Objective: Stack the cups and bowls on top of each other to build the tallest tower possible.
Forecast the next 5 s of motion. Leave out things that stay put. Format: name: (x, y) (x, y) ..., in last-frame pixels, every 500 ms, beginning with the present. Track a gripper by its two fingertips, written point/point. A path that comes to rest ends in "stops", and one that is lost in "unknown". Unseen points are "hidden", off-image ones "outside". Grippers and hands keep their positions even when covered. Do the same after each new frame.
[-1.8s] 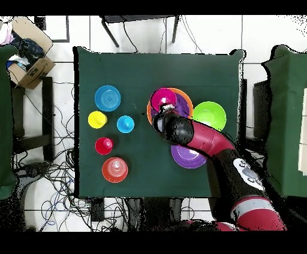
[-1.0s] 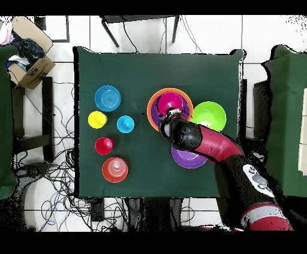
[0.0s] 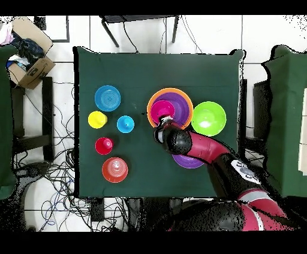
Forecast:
pink cup: (163, 112) (163, 112) (164, 112) (164, 112) (164, 111) (165, 111) (169, 108) (173, 106) (173, 106) (169, 105) (166, 105)
gripper: (164, 121)/(164, 121) (166, 121)/(166, 121) (167, 121)/(167, 121) (167, 120)/(167, 120) (167, 119)/(167, 119) (168, 119)/(168, 119) (172, 116)/(172, 116) (176, 115)/(176, 115) (175, 114)/(175, 114) (170, 113)/(170, 113) (168, 113)/(168, 113)

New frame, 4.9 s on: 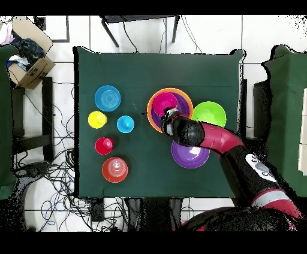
pink cup: (165, 105) (169, 105) stops
gripper: (168, 113)/(168, 113) (169, 113)/(169, 113) (174, 113)/(174, 113) (174, 113)/(174, 113) (173, 113)/(173, 113) (168, 110)/(171, 118) (169, 108)/(172, 116) (174, 107)/(177, 115) (176, 108)/(180, 116) (165, 109)/(170, 118) (145, 108)/(151, 116)

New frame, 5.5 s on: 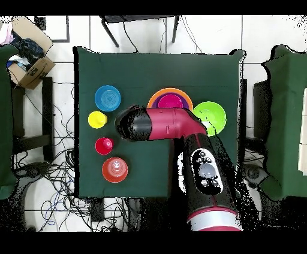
gripper: (139, 114)/(145, 122) (136, 117)/(142, 125) (137, 113)/(142, 122) (136, 109)/(142, 118) (134, 112)/(139, 121) (133, 118)/(138, 125) (133, 120)/(138, 128) (132, 121)/(137, 128) (129, 123)/(134, 130) (131, 129)/(131, 129) (132, 128)/(132, 128)

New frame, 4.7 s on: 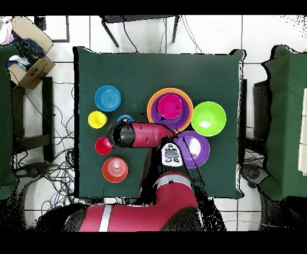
pink cup: (170, 106) (170, 106) (170, 106) (170, 106) (170, 106) (170, 106) (170, 106) (170, 106) (166, 108) (164, 111) (165, 109)
small light blue cup: (125, 124) (128, 122) (134, 112) (145, 107) (154, 108) (155, 109) (160, 107) (166, 105) (164, 109) stops
gripper: (131, 129)/(131, 129) (133, 127)/(133, 127) (140, 118)/(140, 118) (150, 112)/(150, 112) (157, 114)/(157, 114) (158, 116)/(158, 116) (162, 113)/(162, 113) (168, 111)/(168, 111) (166, 116)/(166, 116) stops

